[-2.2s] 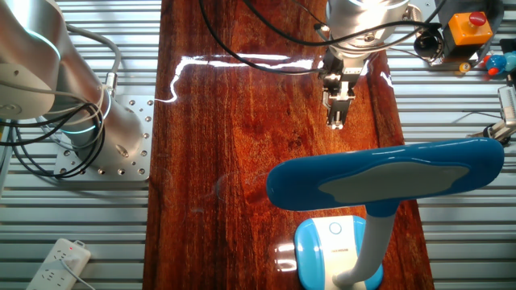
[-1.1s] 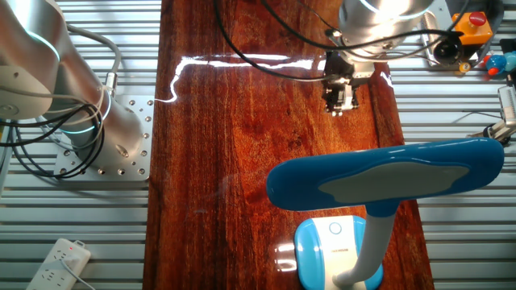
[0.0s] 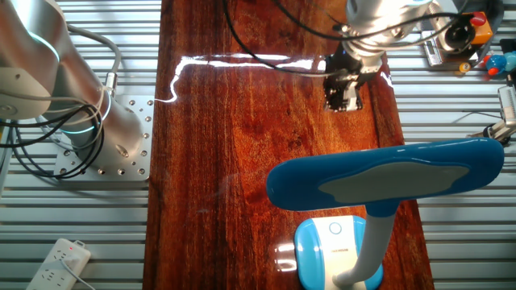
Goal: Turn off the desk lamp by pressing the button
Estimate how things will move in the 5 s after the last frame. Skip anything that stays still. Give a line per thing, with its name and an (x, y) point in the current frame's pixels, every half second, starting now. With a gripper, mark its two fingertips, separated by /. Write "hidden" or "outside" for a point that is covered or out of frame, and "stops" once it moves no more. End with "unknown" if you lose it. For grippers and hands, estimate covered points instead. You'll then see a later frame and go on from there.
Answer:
gripper: (328, 110)/(328, 110) (330, 131)/(330, 131) (331, 156)/(331, 156) (337, 180)/(337, 180) (344, 184)/(344, 184) (347, 190)/(347, 190) (342, 201)/(342, 201) (339, 207)/(339, 207) stops

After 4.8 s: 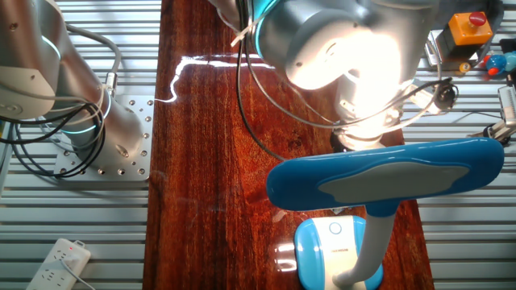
gripper: (337, 210)/(337, 210) (338, 210)/(338, 210) (338, 210)/(338, 210) (337, 210)/(337, 210) (338, 218)/(338, 218) (338, 225)/(338, 225) (338, 228)/(338, 228) (334, 229)/(334, 229) (334, 230)/(334, 230) (334, 230)/(334, 230) (335, 224)/(335, 224)

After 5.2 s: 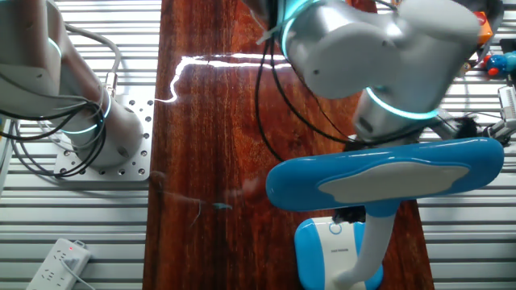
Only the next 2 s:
gripper: (337, 222)/(337, 222) (352, 202)/(352, 202) (352, 188)/(352, 188) (358, 178)/(358, 178) (373, 166)/(373, 166)

